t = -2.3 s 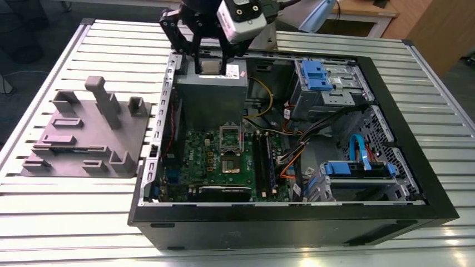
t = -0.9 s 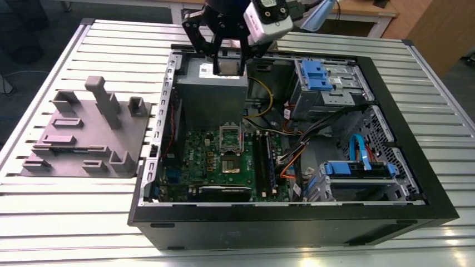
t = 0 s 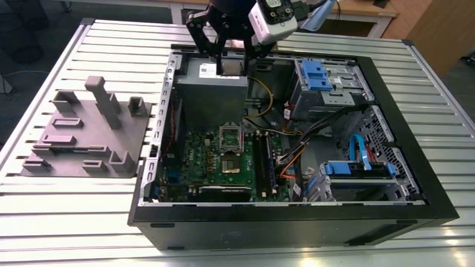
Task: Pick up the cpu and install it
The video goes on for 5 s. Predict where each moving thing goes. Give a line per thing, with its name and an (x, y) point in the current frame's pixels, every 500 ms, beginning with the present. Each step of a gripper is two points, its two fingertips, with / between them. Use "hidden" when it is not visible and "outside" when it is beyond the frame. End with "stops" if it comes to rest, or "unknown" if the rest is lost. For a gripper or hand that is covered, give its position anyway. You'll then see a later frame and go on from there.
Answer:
silver square CPU: (232, 68) (232, 69) (233, 70) (237, 70) (237, 70) (237, 70) (237, 72) (237, 74) (237, 76) (237, 78) (237, 80)
gripper: (244, 74)/(222, 74) (244, 76)/(222, 75) (245, 76)/(223, 76) (250, 76)/(228, 76) (250, 76)/(228, 76) (250, 76)/(228, 76) (250, 78)/(228, 77) (250, 82)/(228, 82) (250, 85)/(228, 84) stops

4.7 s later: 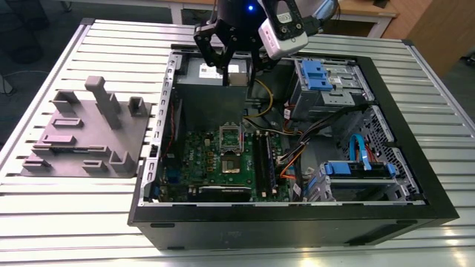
silver square CPU: (237, 79) (238, 82) (238, 85) (238, 89) (238, 94) (238, 98) (238, 101) (237, 104) (237, 107) stops
gripper: (250, 85)/(228, 85) (250, 87)/(228, 87) (251, 91)/(228, 90) (251, 95)/(228, 94) (251, 99)/(228, 99) (251, 104)/(228, 103) (250, 106)/(228, 105) (250, 109)/(228, 108) (250, 113)/(228, 112) stops

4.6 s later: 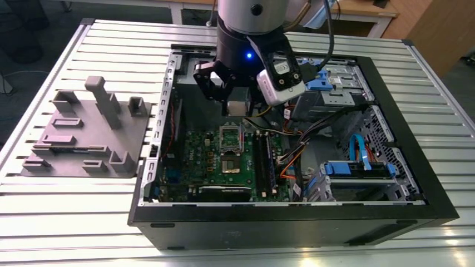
silver square CPU: (237, 109) (237, 109) (237, 110) (236, 114) (236, 115) (236, 116) (236, 116) (236, 117) (236, 119) (236, 124) (236, 129)
gripper: (249, 114)/(228, 114) (249, 114)/(228, 114) (249, 115)/(228, 114) (249, 118)/(228, 118) (249, 121)/(228, 121) (249, 122)/(228, 121) (249, 122)/(228, 121) (249, 122)/(228, 121) (248, 124)/(227, 123) (248, 131)/(227, 130) (248, 135)/(228, 135)

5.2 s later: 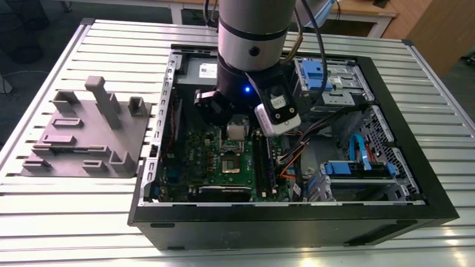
silver square CPU: (236, 132) (236, 135) (236, 137) (236, 140) (236, 143) (235, 145) (235, 148) (235, 151) (234, 153) (234, 155) (234, 157)
gripper: (249, 137)/(228, 136) (249, 140)/(228, 139) (249, 143)/(229, 142) (249, 145)/(229, 145) (248, 148)/(229, 147) (248, 150)/(229, 150) (248, 153)/(228, 152) (247, 155)/(228, 155) (247, 157)/(228, 157) (246, 160)/(228, 159) (246, 162)/(228, 161)

